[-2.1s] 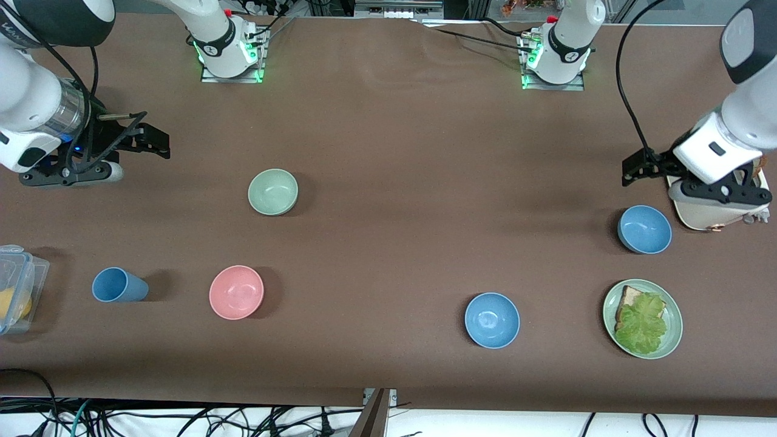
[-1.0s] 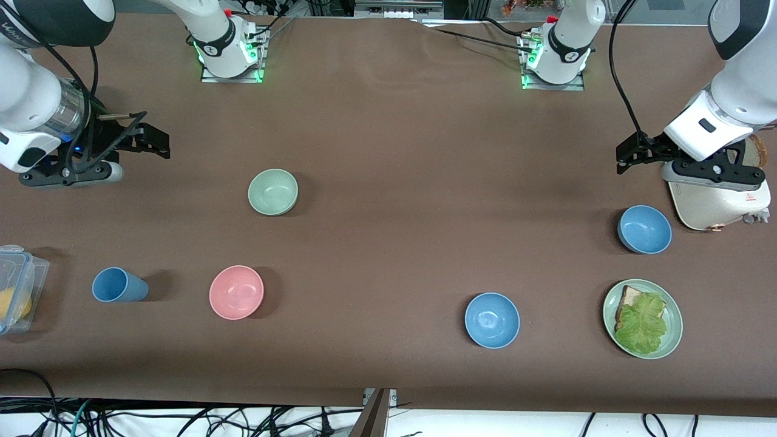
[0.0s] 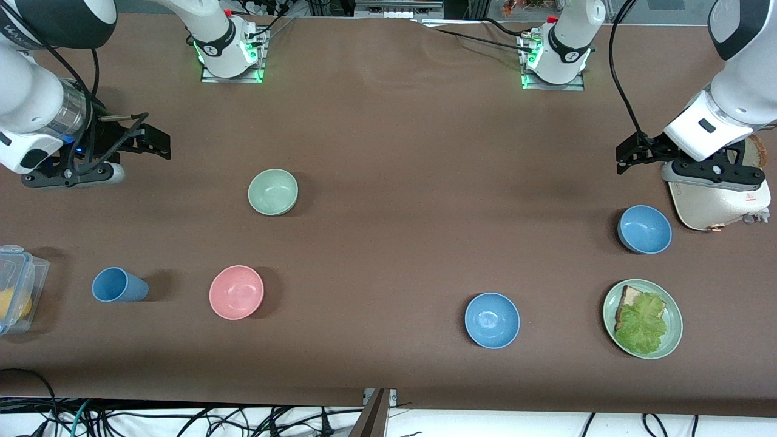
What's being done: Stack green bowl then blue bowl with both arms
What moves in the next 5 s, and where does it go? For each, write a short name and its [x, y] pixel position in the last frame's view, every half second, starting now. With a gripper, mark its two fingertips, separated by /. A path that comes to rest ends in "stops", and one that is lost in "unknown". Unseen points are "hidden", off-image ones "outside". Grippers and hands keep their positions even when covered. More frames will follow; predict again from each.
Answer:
green bowl: [273, 192] [273, 192] [273, 192] [273, 192] [273, 192] [273, 192] [273, 192] [273, 192] [275, 191] [298, 196] [345, 210]
robot's right gripper: [121, 159]/[167, 155] [122, 160]/[168, 155] [125, 160]/[171, 155] [138, 169]/[182, 165] [184, 191]/[221, 187] [220, 184]/[253, 183] [227, 180]/[257, 181] [240, 185]/[265, 186] [253, 186]/[258, 187] [264, 194]/[265, 194] [324, 211]/[325, 211]

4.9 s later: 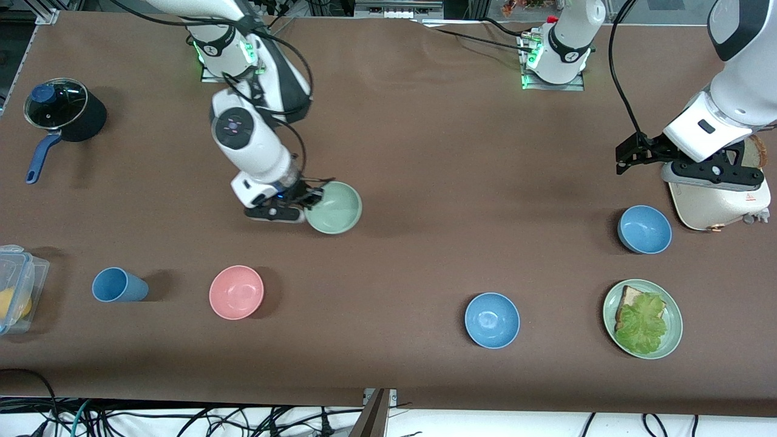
green bowl: [333, 208] [397, 220] [416, 223] stops
robot's left gripper: [619, 170]/[666, 176] [619, 170]/[666, 176] [619, 170]/[666, 176] [619, 170]/[666, 176] [620, 170]/[667, 176] [641, 182]/[686, 184] [674, 210]/[716, 215] [668, 241]/[703, 249] [657, 238]/[687, 249] [653, 237]/[672, 247] [659, 244]/[661, 245]
robot's right gripper: [308, 207]/[310, 207] [375, 215]/[377, 215] [393, 217]/[394, 217] [384, 217]/[402, 222] [331, 218]/[365, 225] [244, 219]/[283, 223] [194, 203]/[235, 204] stops

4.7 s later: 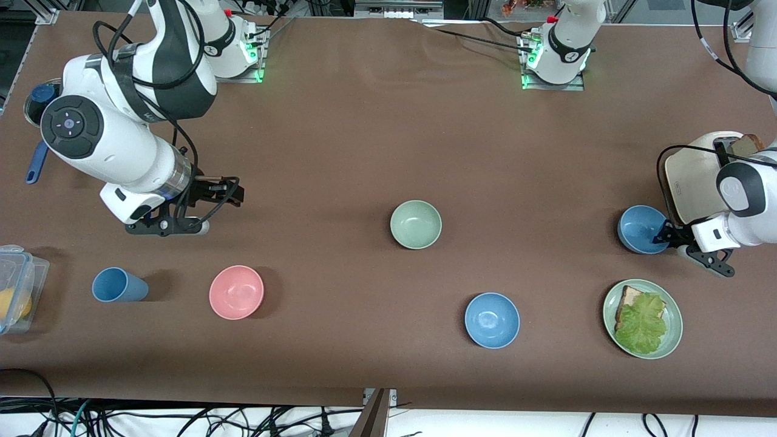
blue bowl: [645, 229] [635, 229] [623, 228] [540, 226] [443, 212] [415, 225] [409, 223] [415, 214] [415, 220] stops
robot's left gripper: [655, 240]/[664, 245] [662, 248]/[663, 249] [641, 242]/[643, 243] [561, 236]/[563, 237] [464, 217]/[466, 217] [426, 234]/[428, 235] [430, 226]/[432, 227] [436, 220]/[438, 221] [429, 223]/[440, 226] [439, 217]/[472, 226] [531, 198]/[573, 202]
robot's right gripper: [195, 202]/[236, 202] [196, 202]/[237, 202] [196, 202]/[237, 202] [196, 202]/[238, 201] [197, 202]/[238, 201] [197, 202]/[238, 201] [197, 202]/[238, 201] [185, 202]/[227, 202] [152, 194]/[195, 193] [124, 173]/[168, 172] [114, 164]/[159, 163]

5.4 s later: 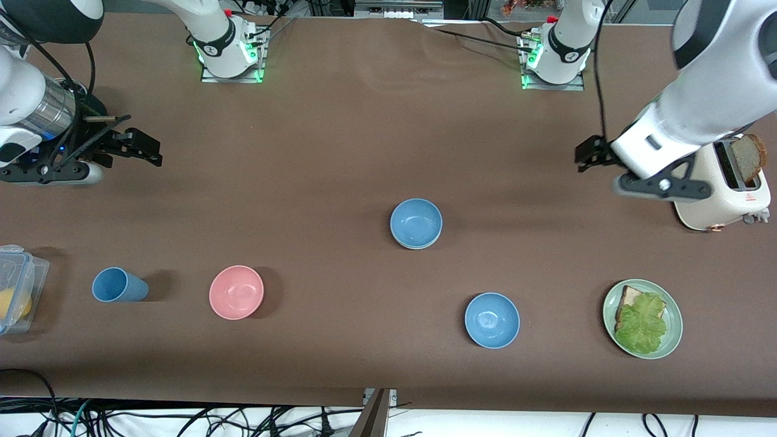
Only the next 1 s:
robot's left gripper: [583, 167]/[631, 172] [627, 147]/[676, 149] [623, 144]/[671, 146]
robot's right gripper: [113, 163]/[158, 162] [94, 150]/[139, 150] [93, 149]/[139, 148]

